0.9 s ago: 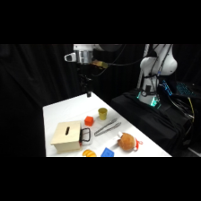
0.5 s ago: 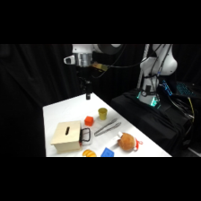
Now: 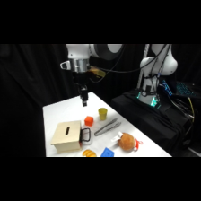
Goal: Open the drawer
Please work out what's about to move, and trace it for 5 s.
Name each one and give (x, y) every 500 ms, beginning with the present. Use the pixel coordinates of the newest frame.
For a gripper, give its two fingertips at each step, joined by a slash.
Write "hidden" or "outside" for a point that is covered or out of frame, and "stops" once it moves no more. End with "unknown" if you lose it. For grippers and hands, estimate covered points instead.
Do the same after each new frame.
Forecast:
red-front drawer with black handle: (80, 136) (80, 136) (80, 136) (80, 136) (80, 136) (80, 136) (80, 136) (82, 136) (84, 136) (86, 135) (86, 135)
black robot gripper: (85, 106)/(82, 99) (80, 116)/(79, 108) (80, 125)/(80, 117) (82, 129)/(82, 121) (84, 131)/(84, 124) (85, 133)/(84, 127) (85, 135)/(85, 130) (87, 136)/(87, 132) (92, 136)/(91, 134) (101, 133)/(100, 133) (109, 126)/(107, 127)

